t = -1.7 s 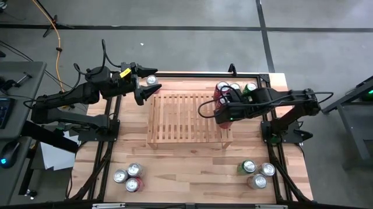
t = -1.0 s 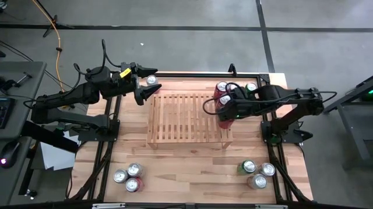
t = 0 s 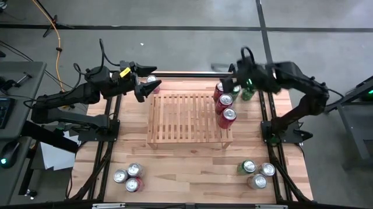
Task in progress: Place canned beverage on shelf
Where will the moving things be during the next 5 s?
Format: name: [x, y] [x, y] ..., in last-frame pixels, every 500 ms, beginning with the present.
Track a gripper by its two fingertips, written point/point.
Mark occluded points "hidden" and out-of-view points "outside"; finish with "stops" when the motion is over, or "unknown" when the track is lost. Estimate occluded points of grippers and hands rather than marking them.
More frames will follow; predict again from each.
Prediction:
robot's left gripper: [157, 68]/[161, 80] [161, 70]/[166, 82] [161, 70]/[166, 82] [161, 71]/[166, 82] [161, 71]/[166, 83] [161, 71]/[166, 83] [160, 77]/[164, 90] stops
robot's right gripper: [220, 77]/[235, 72] [219, 73]/[220, 72] [221, 79]/[221, 79] [220, 79]/[220, 79] [219, 82]/[219, 82] [220, 81]/[220, 81] [236, 70]/[236, 70] [253, 75]/[253, 75] [227, 98]/[227, 98] [223, 97]/[225, 91] [222, 98]/[227, 86]

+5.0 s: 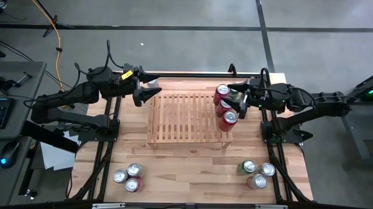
pinkish-red soda can: [135, 185] [135, 185] hidden hidden hidden hidden hidden [143, 182] [166, 140] [190, 104] [193, 92]
robot's left gripper: [160, 76]/[162, 88] [157, 124]/[160, 140] [135, 173]/[136, 194] [131, 175]/[132, 194] [134, 177]/[134, 197] [133, 175]/[133, 193] [133, 175]/[134, 190] [137, 183]/[136, 198] [159, 126]/[161, 141] [182, 92]/[184, 106] [185, 83]/[189, 94]
robot's right gripper: [222, 98]/[227, 86] [222, 100]/[227, 87] [222, 99]/[226, 88] [222, 101]/[226, 91] [222, 103]/[226, 93] [222, 104]/[226, 93] [222, 104]/[226, 93] [222, 103]/[224, 93] [224, 106]/[220, 97] [208, 111]/[208, 95] [196, 98]/[198, 82]

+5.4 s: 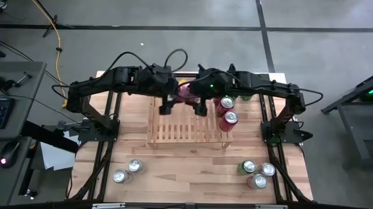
pinkish-red soda can: [188, 93] [184, 104] [189, 105] [189, 104] [187, 98] [180, 92] hidden hidden hidden [135, 97] [136, 98]
robot's left gripper: [180, 87]/[180, 101] [182, 94]/[177, 106] [186, 94]/[181, 106] [186, 93]/[180, 105] [184, 89]/[180, 101] [170, 81]/[168, 95] [134, 74]/[142, 83] [127, 89]/[136, 93] [126, 95]/[137, 99] stops
robot's right gripper: [186, 105]/[187, 89] [184, 112]/[183, 96] [187, 116]/[185, 101] [187, 114]/[185, 99] [189, 104]/[188, 89] [198, 90]/[198, 75] [202, 89]/[203, 74] stops

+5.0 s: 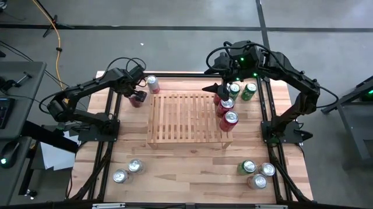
silver soda can: [137, 167] [137, 167] [137, 167] [137, 167] [137, 167] [137, 167] hidden hidden hidden [142, 159] [166, 118]
robot's left gripper: [125, 94]/[137, 98] [130, 86]/[143, 91] [149, 50]/[157, 60] [155, 66]/[157, 77] [143, 117]/[148, 132] [128, 146]/[136, 160] [126, 155]/[137, 166] [128, 159]/[140, 170] [130, 161]/[136, 171] [134, 147]/[137, 155] [160, 98]/[161, 109]
robot's right gripper: [203, 89]/[204, 75] [205, 87]/[206, 72] [226, 79]/[230, 65] [228, 91]/[231, 76] [227, 84]/[231, 69] [228, 83]/[232, 68] [225, 85]/[230, 70] [226, 85]/[230, 69] [226, 85]/[230, 69] [222, 81]/[227, 65] [201, 97]/[199, 83]

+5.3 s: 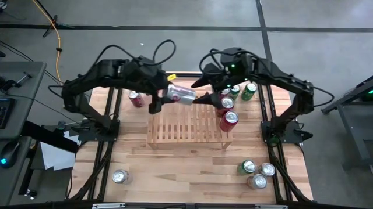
silver soda can: [180, 94] [183, 95] [187, 94] [192, 92] [198, 83] [187, 75] [182, 82] [177, 78] [184, 84] [200, 96] [202, 96]
robot's left gripper: [173, 86]/[173, 99] [177, 85]/[176, 99] [180, 84]/[178, 99] [172, 79]/[173, 98] [176, 76]/[180, 90] [184, 69]/[187, 81] [185, 70]/[188, 81] [175, 65]/[180, 75] [193, 84]/[197, 94] [204, 88]/[208, 98] [205, 87]/[208, 98]
robot's right gripper: [192, 102]/[191, 89] [185, 101]/[186, 88] [184, 104]/[184, 91] [196, 101]/[196, 89] [194, 89]/[196, 77] [181, 85]/[183, 74] [180, 92]/[181, 81] [192, 87]/[195, 73] [224, 72]/[229, 58] stops

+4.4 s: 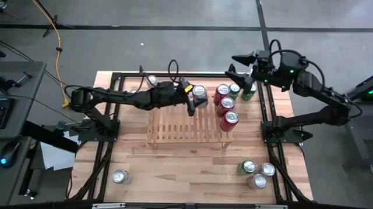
robot's left gripper: [203, 88]/[207, 98] [205, 88]/[208, 99] [206, 85]/[209, 95] [208, 88]/[210, 99] [207, 87]/[211, 100] [200, 78]/[204, 92] [177, 84]/[179, 99] [161, 76]/[163, 91] [161, 75]/[163, 91] [161, 75]/[164, 91] [158, 84]/[157, 99]

